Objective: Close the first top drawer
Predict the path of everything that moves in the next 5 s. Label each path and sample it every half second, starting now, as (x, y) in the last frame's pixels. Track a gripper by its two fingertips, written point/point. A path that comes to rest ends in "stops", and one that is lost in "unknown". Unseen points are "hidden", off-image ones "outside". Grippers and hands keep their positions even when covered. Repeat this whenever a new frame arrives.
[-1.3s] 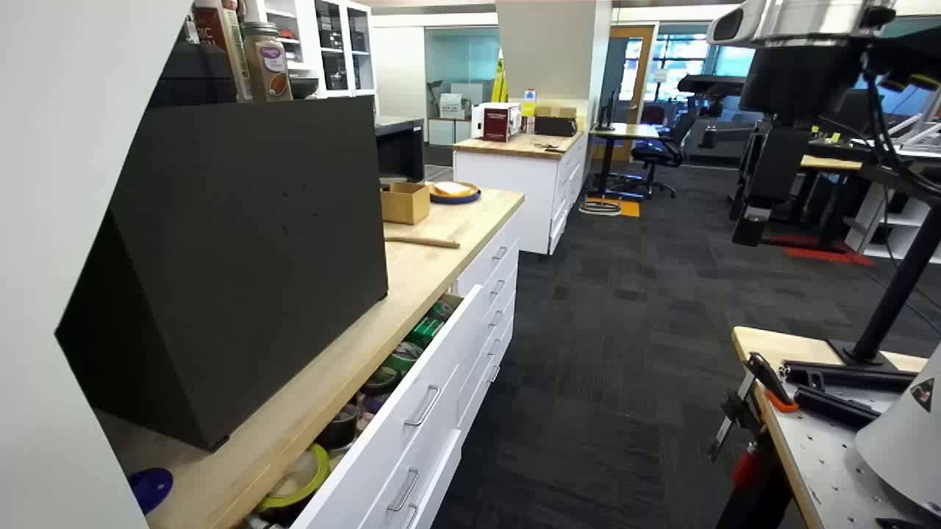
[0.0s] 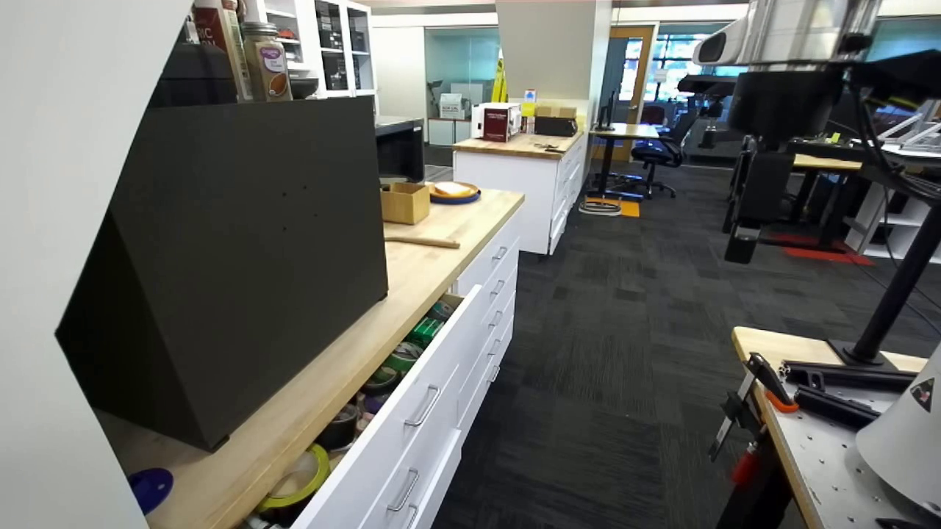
gripper: (729, 232)/(733, 257) (685, 250)/(682, 280) (634, 263)/(626, 293) (585, 278)/(573, 309) (551, 274)/(534, 303) (550, 274)/(533, 303) (546, 294)/(536, 326) (511, 317)/(508, 351) (478, 339)/(489, 377) (458, 350)/(478, 387) (442, 347)/(451, 384)

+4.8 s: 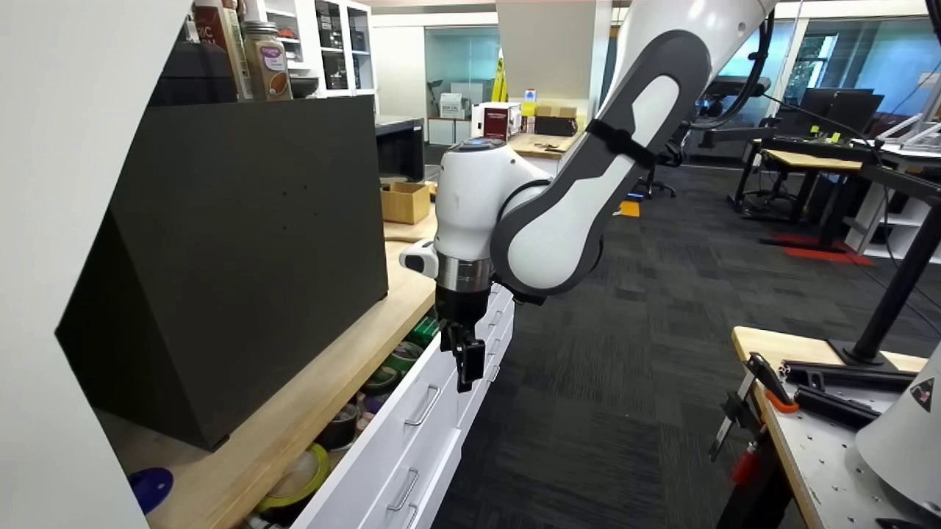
white drawer with metal handle: (393, 417) (393, 417) (393, 417) (393, 417) (393, 417) (393, 417) (393, 417) (390, 417) (380, 416) (368, 413) (365, 413)
gripper: (446, 350)/(463, 387) (443, 341)/(439, 377) (451, 342)/(434, 374) (455, 345)/(437, 376) (461, 365)/(443, 397) (448, 368)/(430, 399) (444, 376)/(425, 406) (432, 375)/(411, 406) (419, 374)/(398, 405) (406, 371)/(385, 401) (399, 371)/(377, 401)

